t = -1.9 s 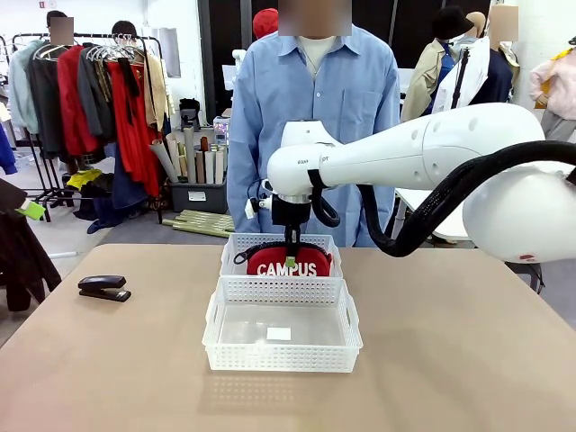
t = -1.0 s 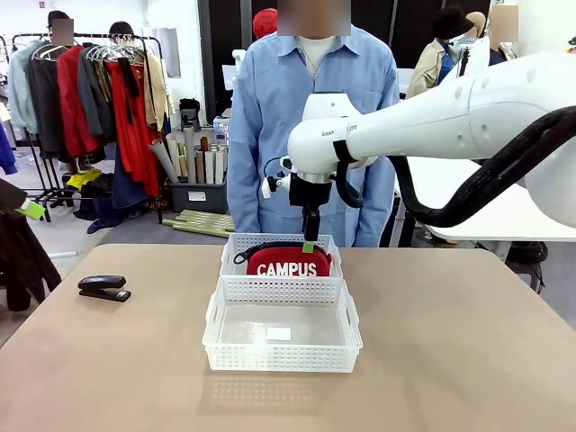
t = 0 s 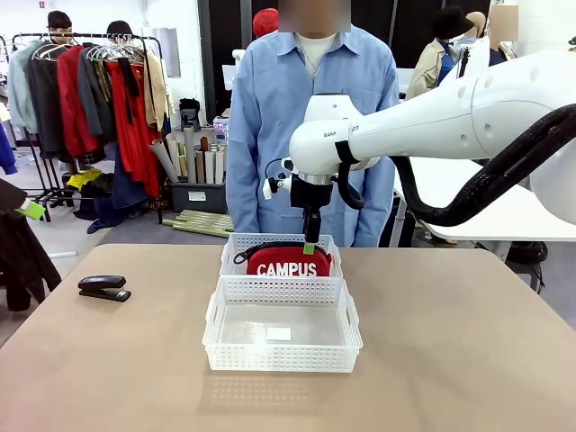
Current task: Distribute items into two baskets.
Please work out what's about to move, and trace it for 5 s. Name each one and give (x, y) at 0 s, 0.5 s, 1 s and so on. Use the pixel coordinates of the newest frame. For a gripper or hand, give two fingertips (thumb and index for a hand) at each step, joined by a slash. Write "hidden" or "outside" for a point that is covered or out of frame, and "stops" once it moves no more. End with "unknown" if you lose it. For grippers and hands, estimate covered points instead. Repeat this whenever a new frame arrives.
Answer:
human hand: outside outside outside outside outside outside outside outside (250, 179)/(252, 184) (185, 217)/(155, 224) (169, 227)/(133, 236)
robot's right gripper: (306, 235)/(306, 253) (309, 235)/(309, 252) (342, 227)/(340, 242) (390, 230)/(386, 238) (423, 230)/(421, 231) (466, 248)/(464, 250) (494, 251)/(494, 251) (501, 245)/(503, 244) stops

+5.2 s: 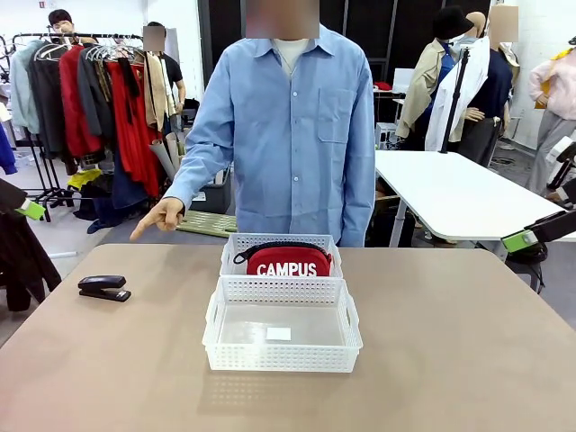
human hand: (168, 228)/(131, 239) (168, 230)/(132, 241) (167, 230)/(131, 241) (168, 229)/(131, 240) (170, 229)/(133, 240) (172, 229)/(135, 239) (174, 229)/(137, 240) (175, 229)/(139, 240) (176, 229)/(140, 240) stops
robot's left gripper: (39, 215)/(10, 207) (40, 215)/(10, 207) (44, 205)/(17, 198) (51, 214)/(35, 199) (64, 225)/(62, 207) (57, 224)/(65, 205) (65, 227)/(80, 208) (76, 241)/(91, 221) (84, 261)/(99, 240) (90, 277)/(104, 256) (95, 287)/(110, 267)

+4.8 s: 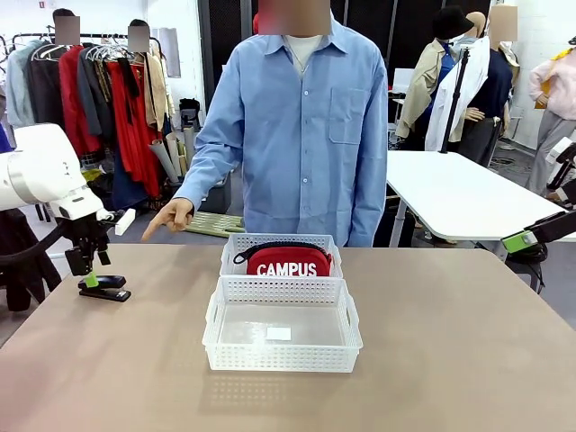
black stapler: (104, 288) (104, 288) (104, 288) (103, 288) (103, 289) (102, 288) (99, 268) (100, 232) (103, 203) stops
human hand: (179, 228)/(143, 239) (180, 227)/(144, 239) (193, 231)/(162, 242) (212, 238)/(191, 248) (232, 245)/(220, 254) outside outside outside outside outside outside
robot's left gripper: (93, 284)/(107, 264) (99, 292)/(112, 273) (101, 296)/(113, 276) (102, 297)/(112, 282) (104, 296)/(109, 288) (103, 296)/(107, 289) (101, 277)/(103, 272) (107, 239)/(106, 235) (109, 212)/(109, 207) (106, 206)/(106, 201) (107, 205)/(107, 200)

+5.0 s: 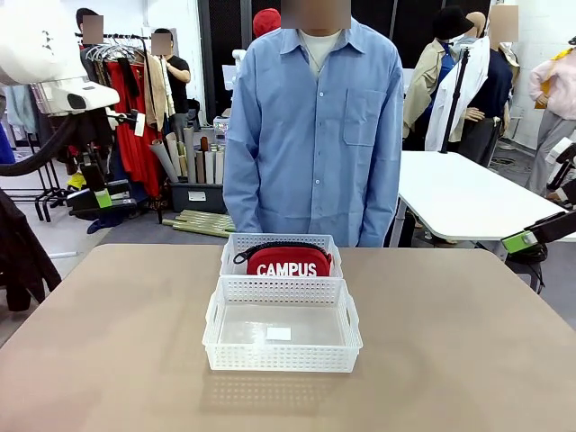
black stapler: (102, 199) (102, 199) (102, 199) (102, 199) (102, 199) (105, 201) (120, 211) (135, 221) (154, 231) (176, 243) (208, 255)
human hand: outside outside (309, 228)/(289, 253) (307, 230)/(291, 256) (302, 230)/(287, 255) (296, 230)/(282, 255) (297, 229)/(282, 254) (297, 229)/(283, 253) (298, 229)/(285, 254) (302, 231)/(287, 256) (303, 233)/(288, 258)
robot's left gripper: (107, 205)/(107, 200) (107, 205)/(107, 200) (107, 205)/(107, 200) (107, 205)/(107, 200) (107, 205)/(107, 200) (107, 205)/(108, 200) (112, 206)/(112, 201) (133, 224)/(134, 218) (159, 238)/(160, 231) (179, 252)/(182, 244) (212, 263)/(215, 255)

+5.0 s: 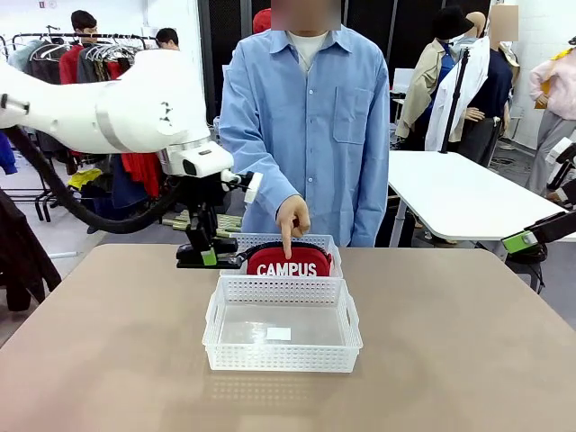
black stapler: (208, 255) (230, 264) (252, 280) (267, 292) (273, 301) (279, 316) (282, 329) (284, 335) stops
human hand: (303, 233)/(288, 258) (304, 236)/(289, 262) (302, 237)/(288, 263) (302, 237)/(288, 263) (294, 210)/(297, 226) outside outside outside outside outside outside
robot's left gripper: (212, 263)/(215, 255) (235, 270)/(239, 263) (255, 289)/(259, 281) (271, 299)/(274, 290) (276, 311)/(279, 302) (281, 323)/(284, 314) (286, 340)/(288, 331) (287, 343)/(289, 334) (286, 341)/(291, 323) (284, 327)/(290, 299) (282, 326)/(288, 299)

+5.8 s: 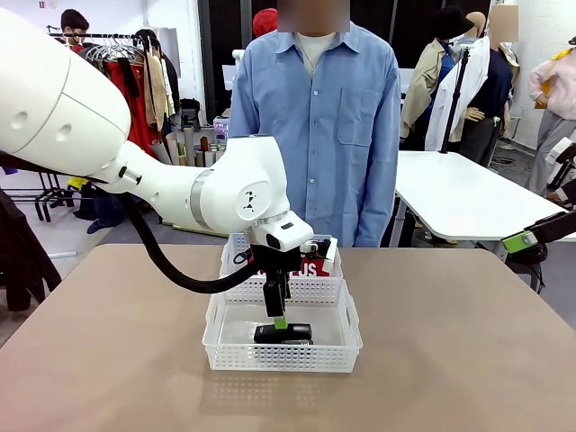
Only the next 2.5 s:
robot's left gripper: (282, 326)/(288, 299) (279, 316)/(283, 289) (225, 290)/(223, 260) (164, 273)/(151, 242) (132, 236)/(113, 213) (99, 231)/(77, 218)

